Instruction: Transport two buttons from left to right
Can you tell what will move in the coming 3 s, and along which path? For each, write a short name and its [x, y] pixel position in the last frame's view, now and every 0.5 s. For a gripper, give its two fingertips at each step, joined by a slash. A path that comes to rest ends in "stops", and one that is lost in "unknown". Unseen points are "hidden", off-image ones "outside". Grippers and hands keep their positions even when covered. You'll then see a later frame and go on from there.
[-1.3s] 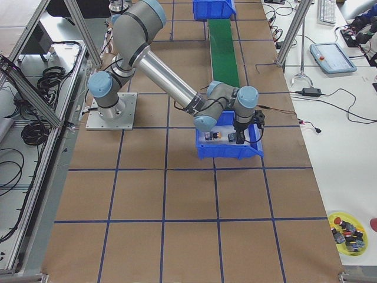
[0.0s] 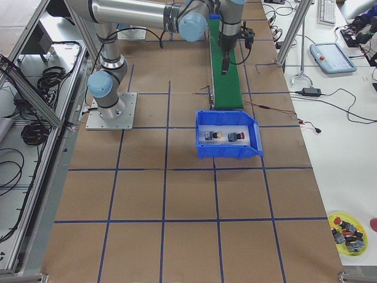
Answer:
robot's right gripper: [223, 58]/[223, 72] [204, 31]/[204, 42] [197, 36]/[197, 47] [199, 35]/[199, 46] [198, 31]/[199, 42] stops

